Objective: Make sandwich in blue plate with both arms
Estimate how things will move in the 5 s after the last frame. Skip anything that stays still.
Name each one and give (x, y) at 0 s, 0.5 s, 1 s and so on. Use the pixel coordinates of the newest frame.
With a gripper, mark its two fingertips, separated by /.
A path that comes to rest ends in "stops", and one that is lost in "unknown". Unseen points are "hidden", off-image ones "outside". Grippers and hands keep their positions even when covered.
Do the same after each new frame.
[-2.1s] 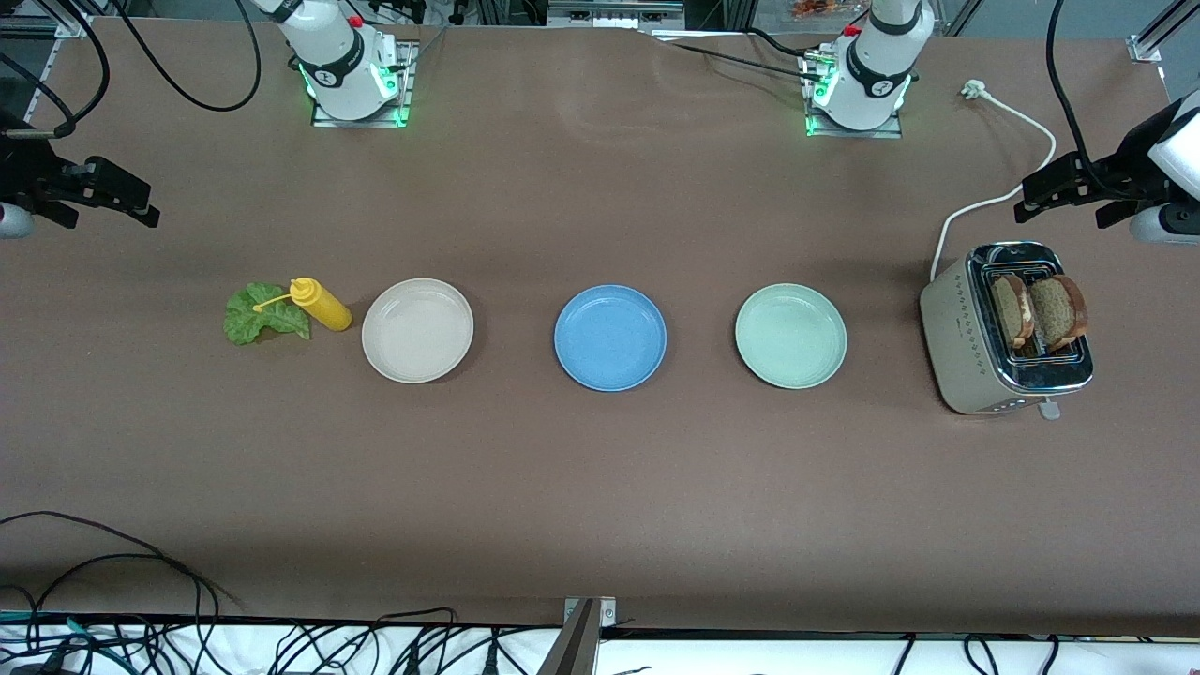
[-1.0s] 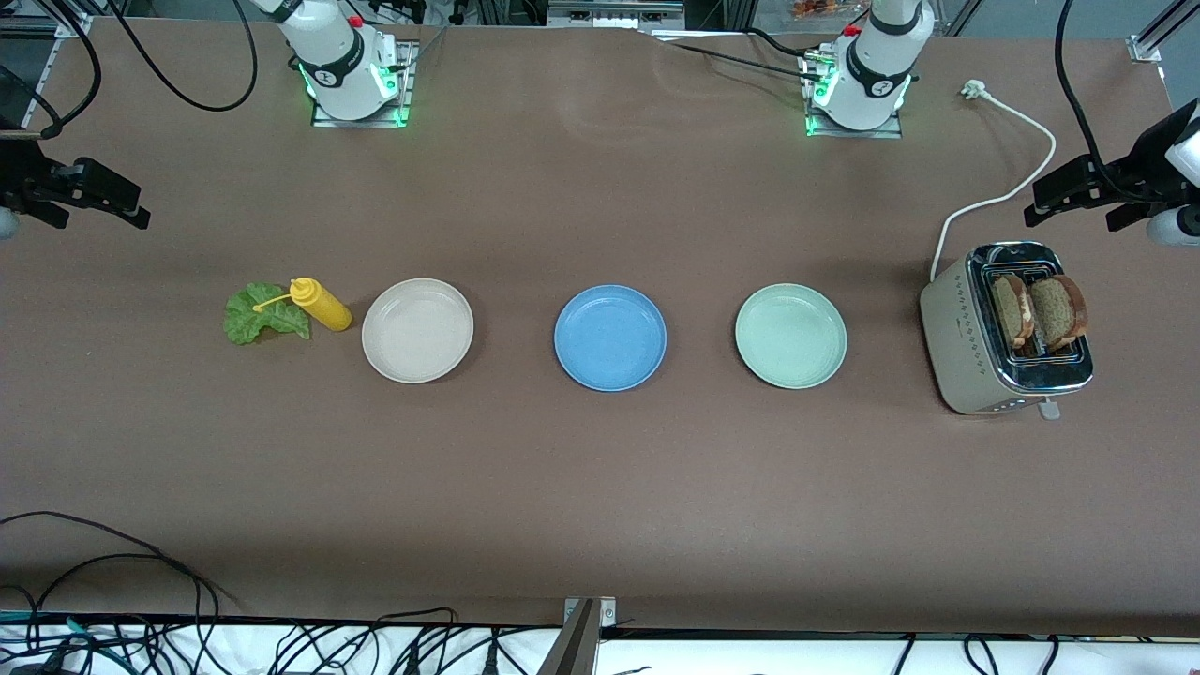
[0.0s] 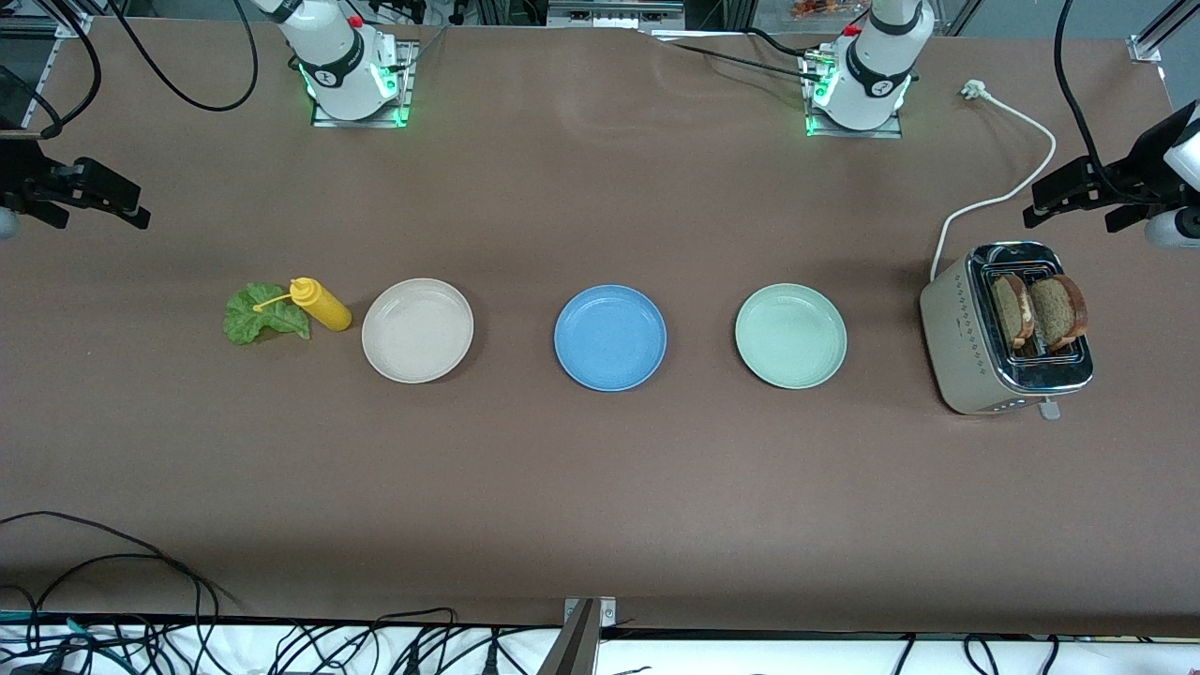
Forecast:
robot's left gripper: (1028, 219)/(1104, 223) (1028, 220)/(1104, 224) (1035, 230)/(1112, 234) (1035, 232)/(1113, 236) (1036, 233)/(1114, 237) (1036, 236)/(1114, 240) (1036, 236)/(1114, 240) (1038, 250)/(1115, 251) (1021, 291)/(1088, 289) (1007, 314)/(1063, 310) (1003, 316)/(1050, 312)

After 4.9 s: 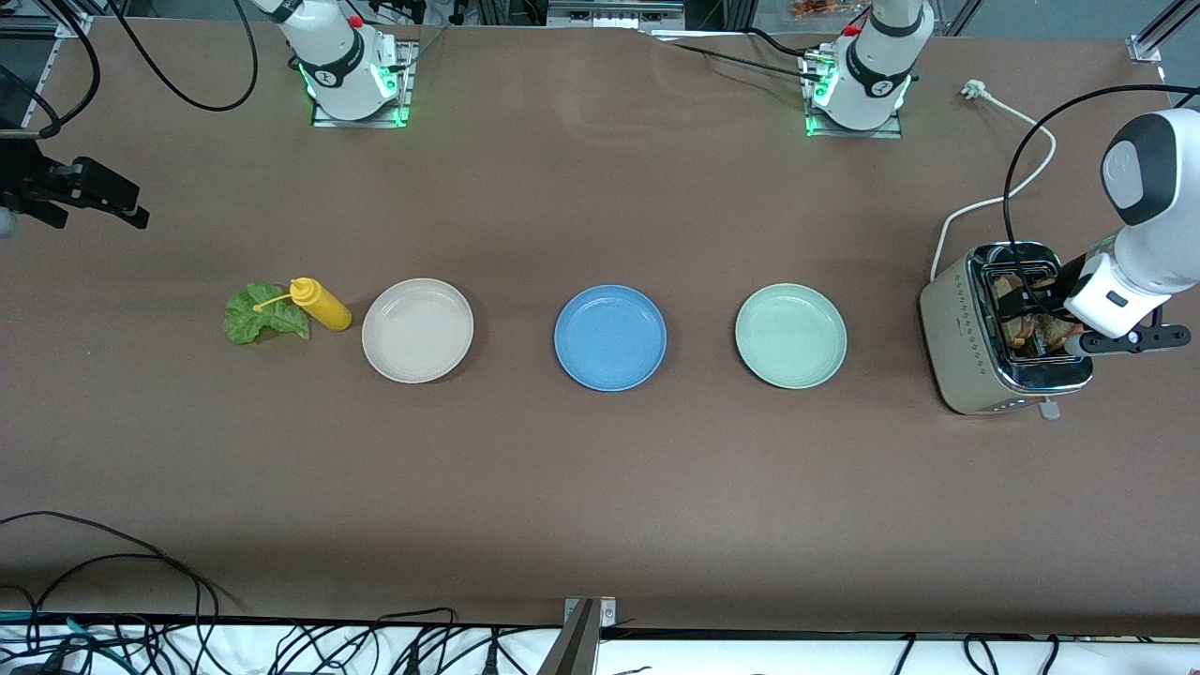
slice of brown bread: (1007, 311) (1007, 311) (1012, 315) (1033, 313) (1000, 307) (968, 301) (894, 290) (790, 277) (687, 264) (611, 273) (601, 305)
robot's left gripper: (1003, 316)/(1053, 312) (1012, 314)/(1029, 313) (1022, 315)/(1030, 315) (1063, 312)/(1069, 312) (1109, 283)/(1117, 283) (1041, 283)/(1048, 283) (893, 275)/(899, 277) (783, 256)/(789, 258) (685, 244)/(690, 246) (622, 267)/(626, 268) (614, 299)/(618, 300)
robot's right gripper: (66, 221)/(142, 222) (66, 221)/(142, 222) (62, 226)/(138, 227) (62, 229)/(138, 229) (64, 235)/(141, 235) (63, 236)/(140, 236) (59, 240)/(137, 240) (61, 245)/(138, 245) stops

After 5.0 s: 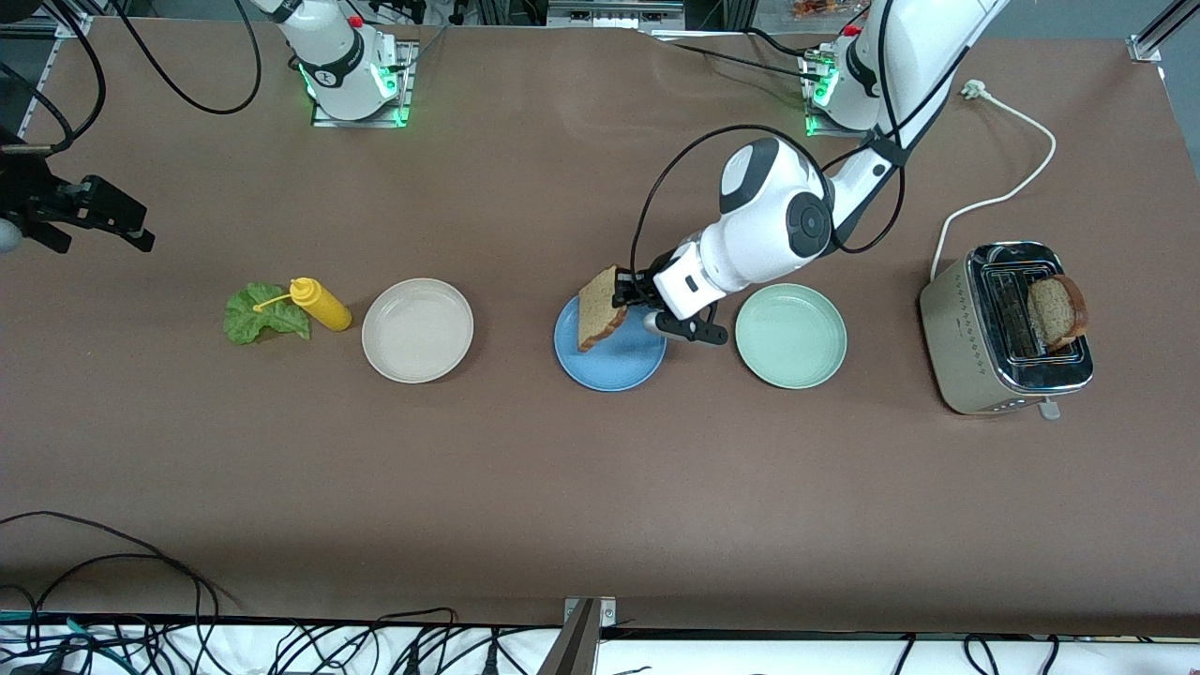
slice of brown bread: (600, 308) (593, 320) (592, 326) (596, 331) (605, 336) (614, 339) stops
robot's left gripper: (613, 302)/(618, 303) (608, 317)/(612, 318) (608, 321)/(612, 322) (611, 330)/(615, 331) (604, 333)/(631, 337) (625, 347)/(661, 352) (695, 335)/(746, 344) (786, 317)/(847, 326) (884, 285)/(956, 290) (941, 250)/(1016, 254) (939, 248)/(1014, 252)
robot's right gripper: (69, 246)/(146, 245) (86, 252)/(162, 250) (106, 252)/(181, 247) (107, 252)/(183, 247) (116, 251)/(192, 245) (115, 251)/(191, 245) (117, 251)/(193, 245) (139, 265)/(211, 257) (147, 271)/(217, 261) (150, 296)/(212, 278) (188, 325)/(230, 288)

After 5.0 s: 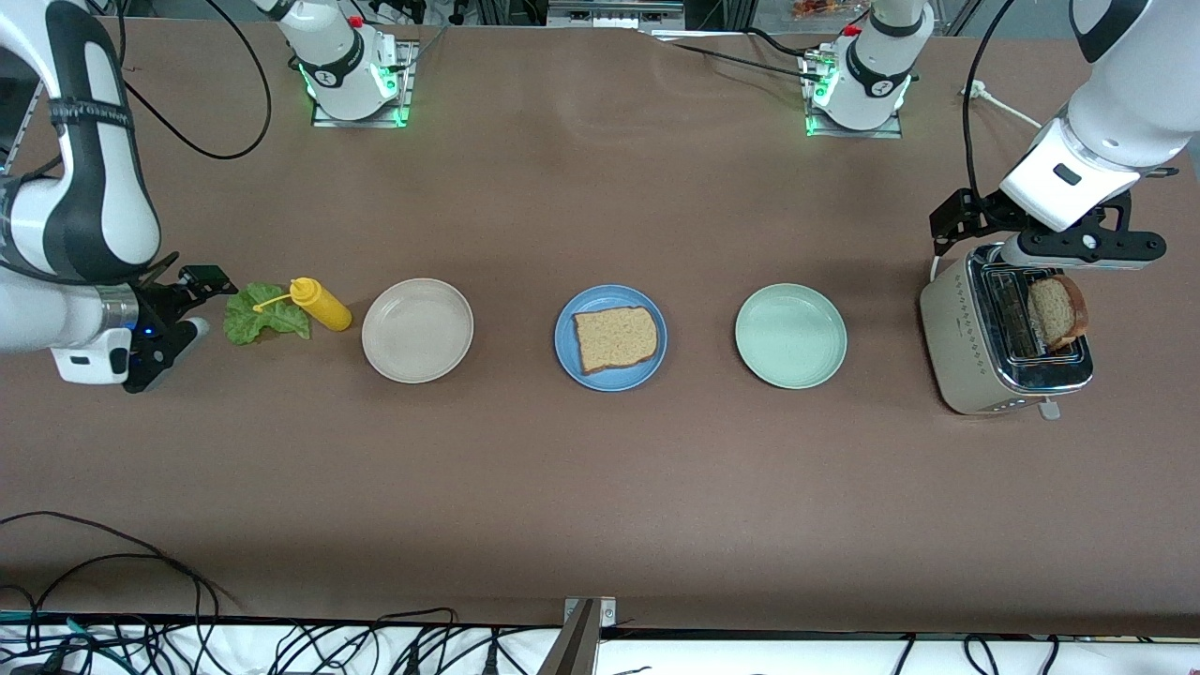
green lettuce leaf: (263, 313) (263, 313) (268, 310) (271, 307) (269, 305) (252, 305) (221, 307) (227, 305) (261, 302) (337, 304) (423, 310)
robot's left gripper: (939, 248)/(1014, 252) (943, 247)/(1017, 251) (969, 245)/(1042, 250) (996, 239)/(1072, 244) (1020, 239)/(1098, 243) (1032, 241)/(1111, 247) (1028, 242)/(1107, 248) (1025, 243)/(1103, 249) stops
robot's right gripper: (191, 327)/(230, 289) (212, 342)/(238, 299) (238, 340)/(256, 298) (254, 337)/(270, 301) (257, 334)/(269, 306) (262, 317)/(264, 314) (223, 321)/(224, 317) (187, 303)/(188, 300) (258, 309)/(259, 306) (335, 311)/(337, 308) (419, 317)/(422, 315)

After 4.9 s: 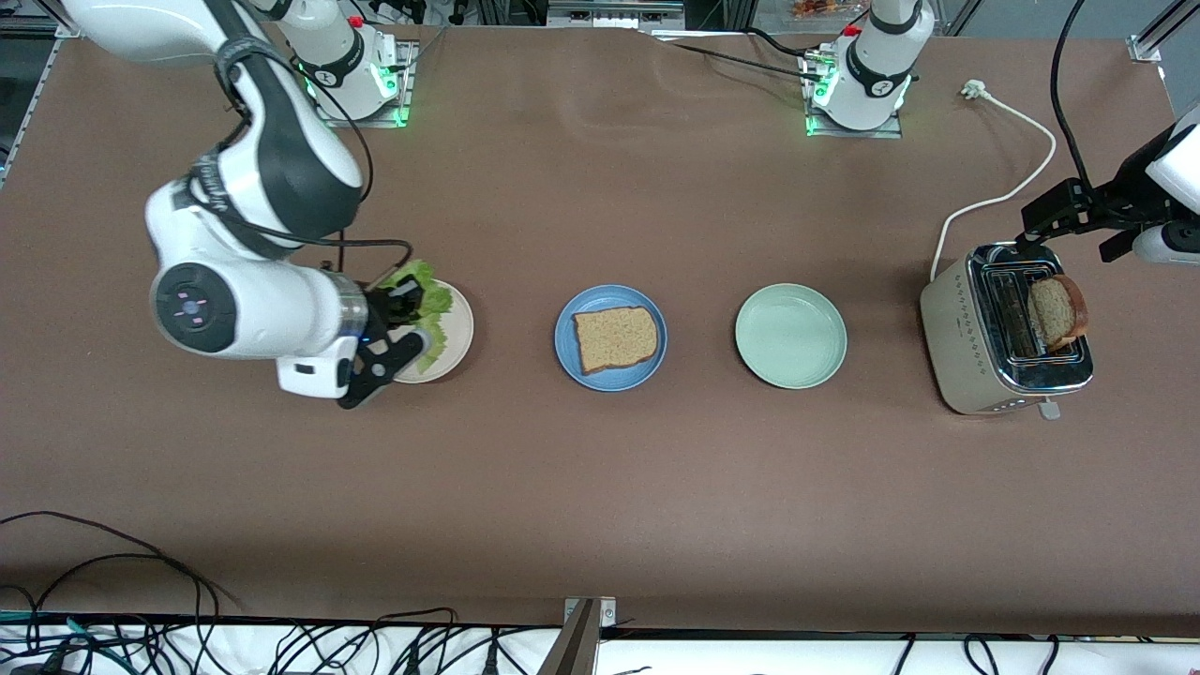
green lettuce leaf: (416, 309) (480, 313) (533, 324) (563, 346) (595, 352) (614, 348) (632, 343) stops
robot's right gripper: (410, 317)/(413, 315) (474, 317)/(477, 315) (523, 328)/(526, 325) (566, 359)/(569, 358) (590, 356)/(593, 354) (600, 361)/(604, 360) (599, 351)/(628, 344) (572, 353)/(622, 342) (509, 351)/(565, 342) (430, 346)/(489, 327) (319, 339)/(377, 309)

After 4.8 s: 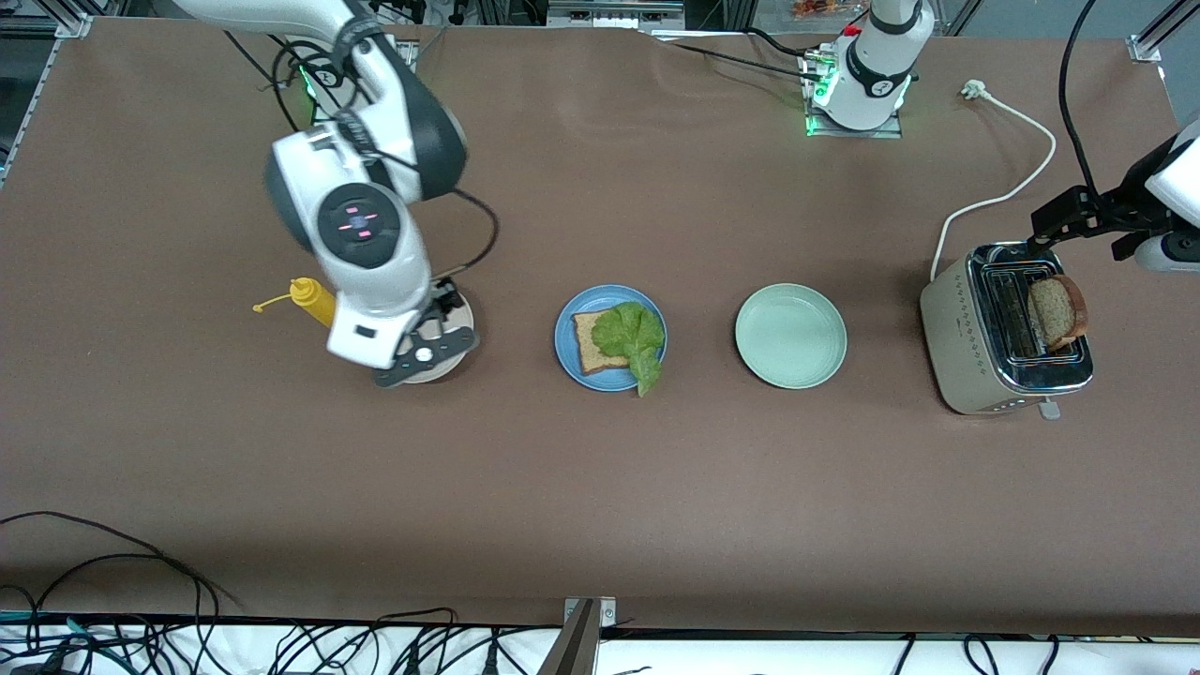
robot's right gripper: (379, 344)/(438, 318) (267, 329)/(319, 293) (207, 317)/(245, 273) (205, 315)/(223, 268) (272, 333)/(275, 285) (315, 331)/(311, 282) (327, 321)/(319, 273) (336, 311)/(330, 280) (337, 298)/(335, 287) (327, 291)/(327, 287) (320, 286)/(320, 284)

